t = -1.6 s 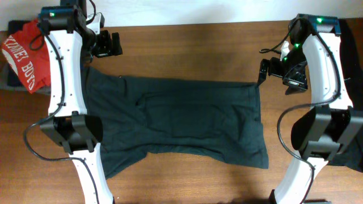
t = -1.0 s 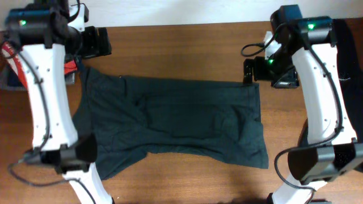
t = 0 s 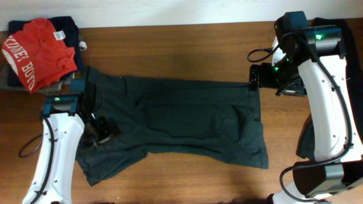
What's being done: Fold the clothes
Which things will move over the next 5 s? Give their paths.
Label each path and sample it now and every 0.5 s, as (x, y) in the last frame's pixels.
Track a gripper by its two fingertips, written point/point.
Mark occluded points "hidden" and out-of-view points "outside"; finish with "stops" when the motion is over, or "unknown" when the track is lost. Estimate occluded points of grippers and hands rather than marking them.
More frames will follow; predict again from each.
robot's left gripper: (86, 155)/(114, 139) (86, 173)/(112, 156) (76, 169)/(97, 146) (89, 180)/(108, 158) (90, 182)/(109, 161) (88, 183)/(107, 162) (85, 183)/(102, 161) (89, 183)/(102, 167) (96, 173)/(96, 173) (88, 152)/(88, 152) (81, 128)/(81, 128)
robot's right gripper: (251, 89)/(283, 93) (251, 89)/(283, 93) (251, 88)/(283, 92) (251, 88)/(283, 92) (251, 89)/(283, 93) (250, 91)/(282, 95) (249, 94)/(280, 98) (248, 94)/(280, 98) (248, 90)/(279, 95) (256, 90)/(286, 102) (249, 115)/(277, 127)

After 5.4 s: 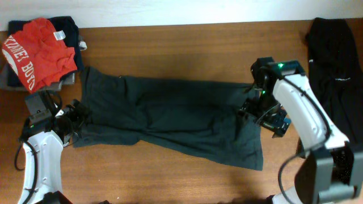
dark green T-shirt: (171, 117) (171, 117) (171, 117) (171, 117) (171, 117) (172, 118) (178, 125) stops
robot's left gripper: (70, 131)/(86, 109) (70, 132)/(86, 109) (70, 132)/(86, 109) (70, 132)/(86, 109) (70, 132)/(86, 109) (74, 128)/(86, 111) (77, 119)/(79, 117) (81, 144)/(96, 123) (88, 149)/(102, 133) (96, 139)/(104, 130) (102, 121)/(102, 121)
robot's right gripper: (246, 123)/(272, 136) (242, 138)/(267, 155) (243, 151)/(262, 171) (238, 154)/(255, 175) (238, 154)/(255, 173) (243, 157)/(247, 162) (258, 166)/(262, 170) (255, 146)/(260, 151) (255, 146)/(260, 150) (254, 147)/(260, 151) (252, 141)/(257, 145)

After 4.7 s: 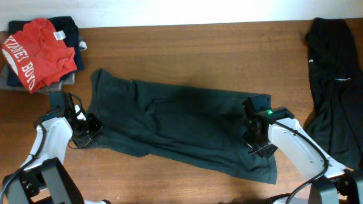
robot's left gripper: (100, 134)/(101, 133) (102, 114)/(102, 114) (91, 114)/(103, 101) (88, 117)/(104, 99) (88, 117)/(104, 99) (88, 117)/(104, 99) (88, 117)/(104, 99) (95, 108)/(96, 108) (91, 104)/(95, 100) stops
robot's right gripper: (254, 147)/(259, 151) (250, 134)/(256, 139) (255, 119)/(267, 129) (256, 145)/(273, 160) (250, 165)/(266, 179) (249, 170)/(264, 186) (245, 170)/(257, 184) (258, 153)/(262, 158) (255, 159)/(267, 171) (249, 166)/(260, 179) (251, 172)/(256, 178)

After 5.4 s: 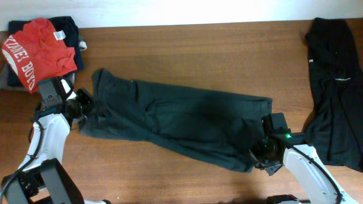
dark green T-shirt: (179, 120) (174, 116) (171, 114) (173, 113) stops
robot's left gripper: (92, 100)/(92, 100) (88, 90)/(88, 90) (89, 87)/(89, 87) (89, 88)/(90, 87) (90, 92)/(98, 84) (102, 114)/(117, 104) (110, 131)/(124, 120) (114, 125)/(119, 121) (117, 108)/(117, 108) (115, 90)/(116, 89) (108, 94)/(125, 79)
robot's right gripper: (255, 160)/(256, 161) (257, 139)/(257, 140) (253, 125)/(255, 128) (248, 101)/(265, 119) (251, 76)/(270, 94) (261, 86)/(283, 106) (260, 95)/(283, 114) (260, 96)/(283, 115) (260, 97)/(283, 117) (259, 97)/(281, 117) (254, 106)/(277, 125)

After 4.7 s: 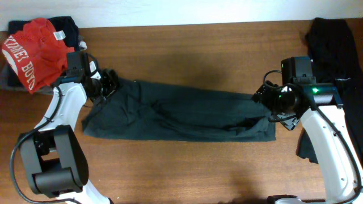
robot's left gripper: (108, 95)/(124, 80) (108, 94)/(126, 79) (108, 94)/(126, 79) (108, 94)/(125, 79) (108, 95)/(125, 79) (107, 95)/(125, 79) (108, 94)/(123, 81) (115, 95)/(131, 86) (133, 112)/(151, 104) (130, 110)/(145, 99) (130, 106)/(144, 95)
robot's right gripper: (257, 98)/(280, 118) (244, 116)/(265, 135) (241, 129)/(253, 142) (244, 126)/(247, 129) (251, 111)/(251, 111) (246, 103)/(259, 117) (245, 82)/(264, 98) (245, 79)/(269, 92) (243, 92)/(267, 103) stops

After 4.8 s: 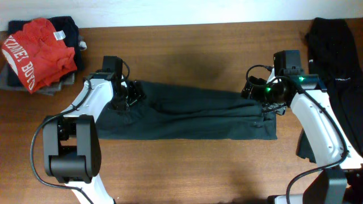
robot's left gripper: (130, 107)/(145, 96) (135, 100)/(140, 96) (137, 92)/(138, 92) (142, 89)/(142, 89) (139, 83)/(139, 83) (132, 80)/(133, 80) (119, 83)/(142, 74) (133, 85)/(144, 83) (147, 92)/(147, 92) (140, 92)/(140, 92) (143, 91)/(143, 91)
robot's right gripper: (243, 92)/(267, 104) (243, 93)/(267, 104) (243, 93)/(267, 105) (243, 93)/(267, 105) (243, 93)/(267, 104) (242, 93)/(266, 104) (242, 93)/(265, 105) (238, 94)/(259, 103) (224, 100)/(242, 106) stops

